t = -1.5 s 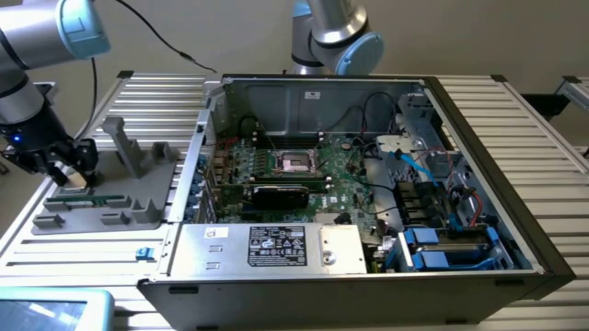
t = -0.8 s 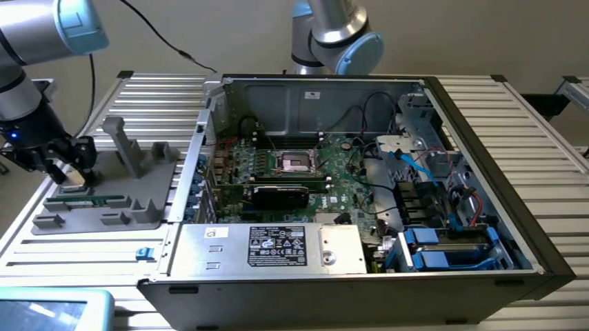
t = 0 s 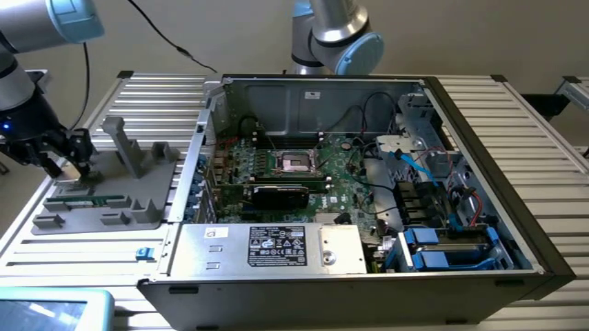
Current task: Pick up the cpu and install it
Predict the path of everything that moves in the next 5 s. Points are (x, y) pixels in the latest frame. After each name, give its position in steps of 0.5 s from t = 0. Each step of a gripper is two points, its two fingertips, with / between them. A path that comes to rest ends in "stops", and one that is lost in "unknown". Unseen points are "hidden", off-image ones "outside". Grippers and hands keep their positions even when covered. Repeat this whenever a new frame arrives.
silver square CPU: (69, 172) (62, 164) (55, 156) (48, 148) (40, 138) (32, 128) (27, 122) (20, 114) (14, 106) (8, 99) (4, 92)
gripper: (83, 174)/(58, 176) (77, 166)/(51, 167) (71, 157)/(44, 159) (64, 147)/(37, 149) (57, 139)/(29, 140) (52, 131)/(23, 133) (47, 124)/(17, 126) (40, 115)/(9, 116) (34, 107)/(2, 109) (29, 101)/outside (24, 94)/outside

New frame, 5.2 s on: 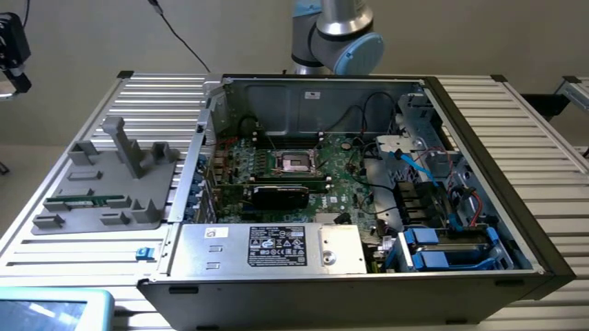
silver square CPU: (2, 89) (1, 85) (0, 83) (1, 83) (3, 82) (14, 82) (31, 82) (47, 83) (64, 83) (80, 84) (95, 84)
gripper: (23, 92)/outside (17, 85)/outside (16, 83)/outside (16, 83)/outside (16, 83)/outside (32, 83)/outside (48, 83)/(15, 84) (65, 83)/(31, 84) (81, 83)/(48, 84) (97, 83)/(65, 84) (114, 83)/(81, 85)

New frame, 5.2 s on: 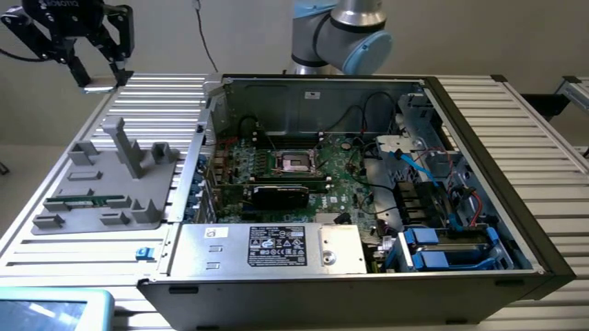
silver square CPU: (101, 84) (118, 84) (136, 84) (153, 84) (169, 85) (186, 85) (202, 85) (219, 85) (234, 85) (250, 85) (263, 85)
gripper: (120, 83)/(88, 85) (136, 84)/(104, 85) (152, 84)/(121, 85) (168, 84)/(137, 86) (184, 84)/(153, 86) (200, 84)/(169, 86) (216, 85)/(185, 86) (232, 85)/(201, 86) (247, 85)/(217, 86) (263, 85)/(233, 87) (276, 85)/(247, 87)

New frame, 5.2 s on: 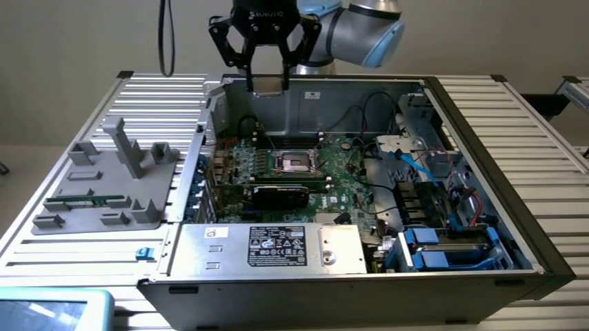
silver square CPU: (268, 85) (272, 86) (275, 86) (276, 87) (277, 87) stops
gripper: (280, 85)/(251, 87) (288, 86)/(258, 87) (290, 86)/(260, 87) (290, 86)/(261, 87) (291, 87)/(262, 88) (292, 88)/(263, 88) stops

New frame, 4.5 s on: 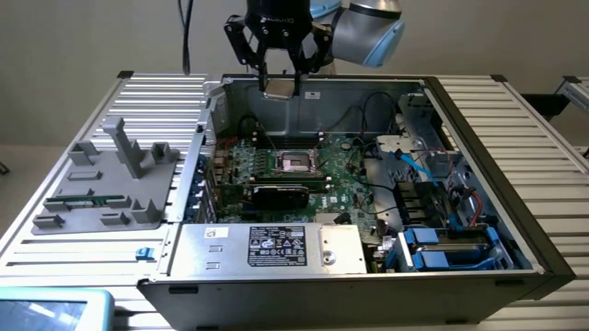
gripper: (295, 90)/(266, 87) (295, 91)/(267, 87) (295, 92)/(268, 87) (296, 93)/(269, 87) (296, 94)/(270, 87) (297, 95)/(271, 87) (297, 96)/(273, 87) (297, 97)/(274, 87) stops

